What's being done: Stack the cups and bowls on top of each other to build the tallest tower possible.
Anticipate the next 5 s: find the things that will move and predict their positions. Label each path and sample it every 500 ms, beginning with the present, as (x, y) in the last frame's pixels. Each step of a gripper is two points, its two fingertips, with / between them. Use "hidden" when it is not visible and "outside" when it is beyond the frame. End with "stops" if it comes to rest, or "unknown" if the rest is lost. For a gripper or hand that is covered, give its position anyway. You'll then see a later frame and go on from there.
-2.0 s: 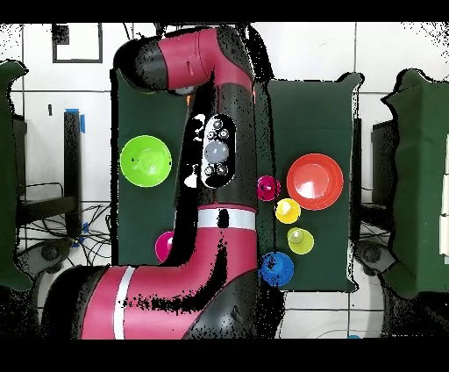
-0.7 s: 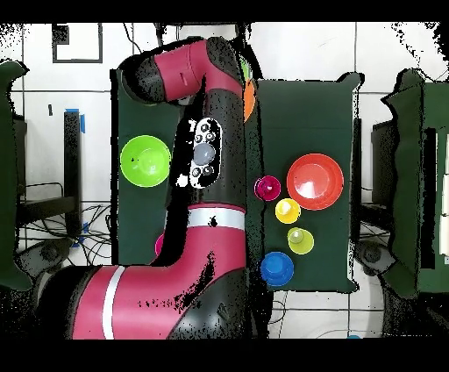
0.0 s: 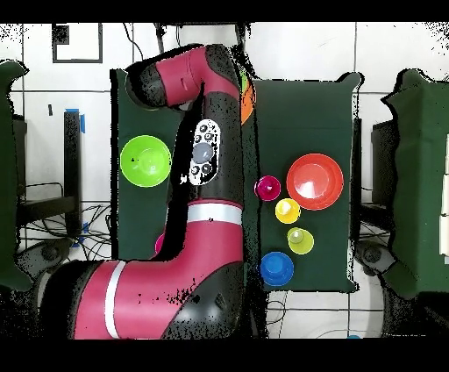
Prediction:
green cup: (227, 80) (227, 80) (227, 80) (227, 80) (225, 81) (218, 85) stops
gripper: (214, 77)/(214, 77) (213, 80)/(213, 80) (212, 81)/(212, 81) (211, 81)/(211, 81) (209, 82)/(209, 82) (199, 84)/(209, 80) (197, 85)/(210, 79) (199, 83)/(209, 79) (204, 81)/(204, 81) (204, 81)/(204, 81) (204, 86)/(204, 86)

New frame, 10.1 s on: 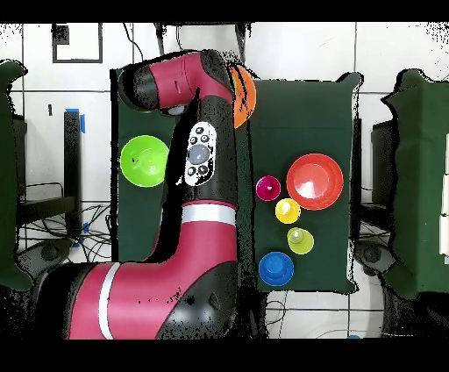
gripper: (202, 86)/(202, 86) (202, 87)/(202, 87) (202, 91)/(202, 91) (202, 94)/(202, 94) (201, 89)/(201, 89) (199, 80)/(199, 80) (212, 76)/(212, 76) (244, 81)/(244, 81) (250, 88)/(250, 88) (237, 87)/(237, 87) (229, 86)/(229, 86)

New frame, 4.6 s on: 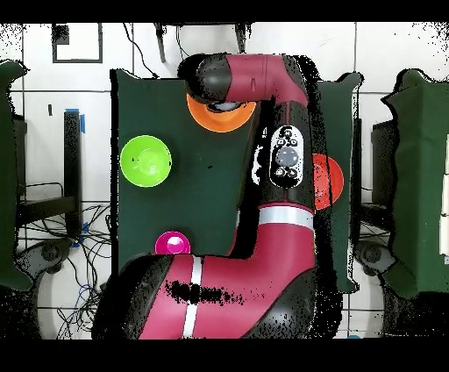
gripper: (236, 87)/(236, 87) (228, 87)/(228, 87) (227, 93)/(227, 93) (228, 94)/(228, 94) (229, 91)/(229, 91) (229, 91)/(229, 91) (228, 91)/(228, 91) (228, 92)/(228, 92) (227, 92)/(227, 92) (224, 92)/(224, 92) (223, 86)/(223, 86)

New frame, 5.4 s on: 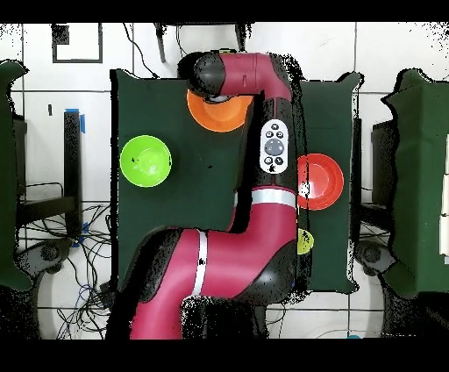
green cup: (223, 69) (221, 70) hidden (217, 86) (217, 87) (217, 86) (217, 86) hidden (217, 86) stops
gripper: (226, 78)/(226, 78) (224, 77)/(224, 77) (222, 83)/(222, 83) (222, 85)/(222, 85) (223, 83)/(223, 83) (223, 88)/(223, 88) (222, 90)/(222, 90) (222, 95)/(222, 95) (242, 113)/(242, 113) (287, 164)/(291, 164) (275, 191)/(290, 189)

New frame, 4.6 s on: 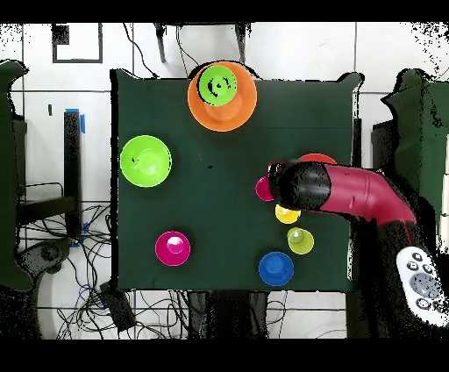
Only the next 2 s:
gripper: (286, 168)/(295, 168) (269, 193)/(284, 191) (251, 189)/(265, 185) (244, 189)/(257, 185) (239, 194)/(252, 190)

